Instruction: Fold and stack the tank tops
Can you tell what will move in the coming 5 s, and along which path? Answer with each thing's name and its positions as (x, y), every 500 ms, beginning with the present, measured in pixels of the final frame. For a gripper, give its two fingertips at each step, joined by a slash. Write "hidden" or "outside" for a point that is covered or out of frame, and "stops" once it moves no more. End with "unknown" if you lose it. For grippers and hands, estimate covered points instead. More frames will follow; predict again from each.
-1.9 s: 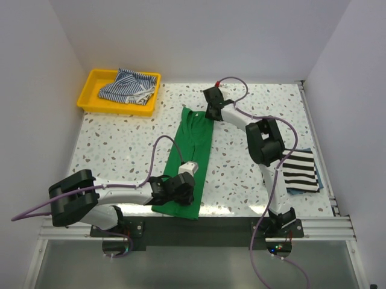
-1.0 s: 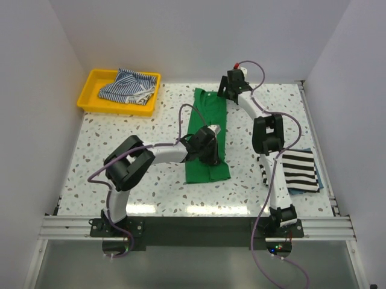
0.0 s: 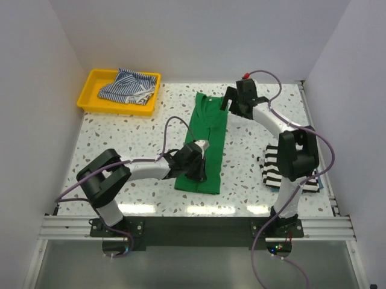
green tank top: (204, 144) (204, 144) (204, 144) (204, 144) (204, 147) (203, 161) (203, 156) (204, 147) (205, 141) (206, 138) (208, 138)
robot's left gripper: (204, 178)/(206, 178) (186, 164)/(194, 164) (173, 185)/(182, 185) (172, 186)/(179, 186) (176, 188)/(177, 188) (177, 205)/(178, 205) (180, 188)/(181, 188) (185, 156)/(186, 156) (187, 137)/(191, 136) (190, 130)/(191, 129) (185, 134)/(188, 134)
robot's right gripper: (223, 108)/(240, 114) (218, 163)/(236, 167) (209, 190)/(223, 193) (212, 191)/(220, 193) (213, 194)/(214, 194) (224, 212)/(225, 212) (222, 194)/(223, 194) (220, 164)/(221, 164) (219, 140)/(223, 140) (220, 136)/(222, 136) (219, 128)/(231, 131)

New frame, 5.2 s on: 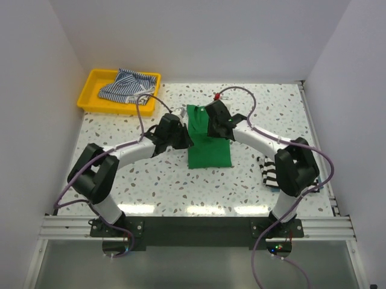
green tank top: (208, 138) (206, 145) (205, 153) (203, 160) (203, 160) (203, 160) (203, 160) (202, 169) (200, 169) (200, 161) (199, 157)
robot's left gripper: (192, 144)/(193, 144) (193, 156)/(193, 156) (174, 173)/(177, 173) (176, 196)/(184, 195) (177, 198)/(184, 195) (183, 196)/(188, 193) (186, 193)/(186, 193) (183, 213)/(183, 213) (188, 189)/(188, 189) (179, 140)/(179, 140) (175, 119)/(183, 115)
robot's right gripper: (212, 132)/(218, 133) (206, 140)/(215, 140) (204, 166)/(219, 165) (218, 170)/(232, 171) (224, 193)/(234, 197) (223, 193)/(228, 196) (226, 192)/(226, 192) (226, 208)/(226, 208) (218, 186)/(218, 186) (220, 143)/(221, 143) (217, 124)/(225, 126)

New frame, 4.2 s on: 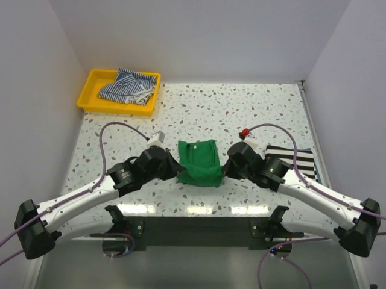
green tank top: (200, 164) (199, 159) (199, 155) (199, 151) (199, 151) (200, 153) (202, 155) (219, 161) (240, 165) (259, 160) (269, 158)
robot's left gripper: (183, 168)/(183, 168) (176, 128)/(184, 124) (184, 124)/(190, 123) (183, 150)/(187, 149) (183, 152)/(188, 151) (184, 156)/(188, 155) (187, 159)/(191, 158) (181, 154)/(192, 153) (174, 161)/(184, 164) (170, 166)/(180, 169) (172, 167)/(181, 171)
robot's right gripper: (223, 169)/(223, 169) (213, 123)/(222, 126) (212, 137)/(218, 137) (213, 154)/(219, 154) (216, 153)/(233, 158) (208, 150)/(220, 155) (213, 154)/(214, 154) (228, 159)/(228, 159) (252, 158)/(252, 158) (268, 148)/(268, 148) (279, 144)/(279, 144)

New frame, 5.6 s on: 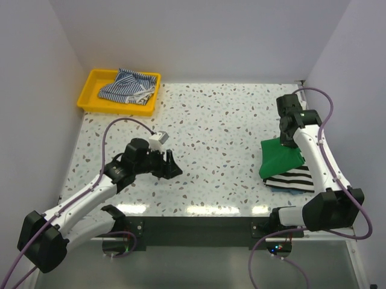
green tank top: (280, 158) (285, 166) stops
blue and white striped tank top: (128, 87) (128, 87) (128, 87) (128, 87) (128, 87) (129, 87) (131, 88) (133, 88) (161, 57) (186, 111) (184, 149)
robot's left gripper: (172, 168)/(182, 171) (172, 170)/(182, 174) (172, 170)/(182, 173) (168, 167)/(178, 168) (142, 102)/(155, 96) (136, 96)/(148, 90) (140, 98)/(146, 94) (141, 80)/(141, 80) (155, 8)/(155, 8) (161, 29)/(163, 29) (168, 109)/(179, 106)
robot's right gripper: (293, 146)/(294, 146) (294, 154)/(309, 157) (282, 148)/(305, 156) (220, 155)/(242, 155) (193, 154)/(213, 152) (189, 158)/(209, 154) (188, 158)/(207, 154) (187, 158)/(206, 154) (196, 131)/(217, 129) (214, 125)/(237, 126) (218, 165)/(237, 165)

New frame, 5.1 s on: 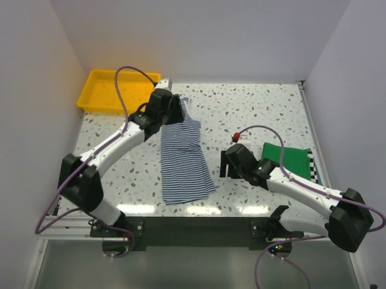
blue and white striped tank top: (183, 154) (183, 154) (183, 154) (183, 154) (183, 154) (183, 154) (184, 154) (192, 152) (226, 146) (247, 140) (244, 135)
robot's left gripper: (174, 116)/(185, 115) (202, 185)/(208, 187) (207, 190)/(215, 193) (206, 191)/(212, 194) (204, 191)/(211, 194) (205, 193)/(205, 193) (197, 178)/(197, 178) (179, 174)/(179, 174) (139, 131)/(139, 131) (142, 100)/(142, 100) (189, 150)/(200, 153)
robot's right gripper: (220, 170)/(237, 170) (219, 182)/(230, 183) (228, 178)/(239, 181) (228, 181)/(239, 183) (228, 181)/(239, 184) (227, 182)/(239, 184) (217, 183)/(228, 184) (211, 188)/(213, 188) (233, 113)/(233, 113) (249, 79)/(249, 79) (240, 88)/(240, 88)

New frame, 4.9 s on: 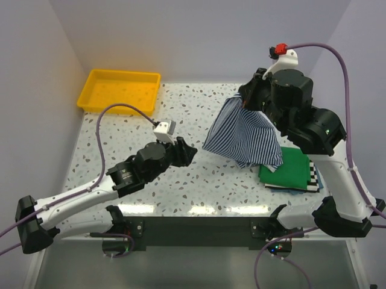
robot's left gripper: (186, 147)/(197, 149) (189, 142)/(197, 143) (199, 148)/(206, 148) (202, 153)/(208, 151) (206, 148)/(212, 147) (204, 144)/(211, 147) (203, 144)/(211, 151) (207, 144)/(213, 150) (208, 146)/(213, 152) (210, 151)/(215, 157) (212, 156)/(213, 156)
robot's right gripper: (241, 87)/(241, 87) (237, 88)/(237, 88) (238, 91)/(238, 91) (241, 91)/(241, 91) (244, 92)/(244, 92) (244, 93)/(244, 93) (244, 93)/(244, 93) (243, 95)/(243, 95) (244, 96)/(244, 96) (246, 97)/(246, 97) (248, 95)/(248, 95)

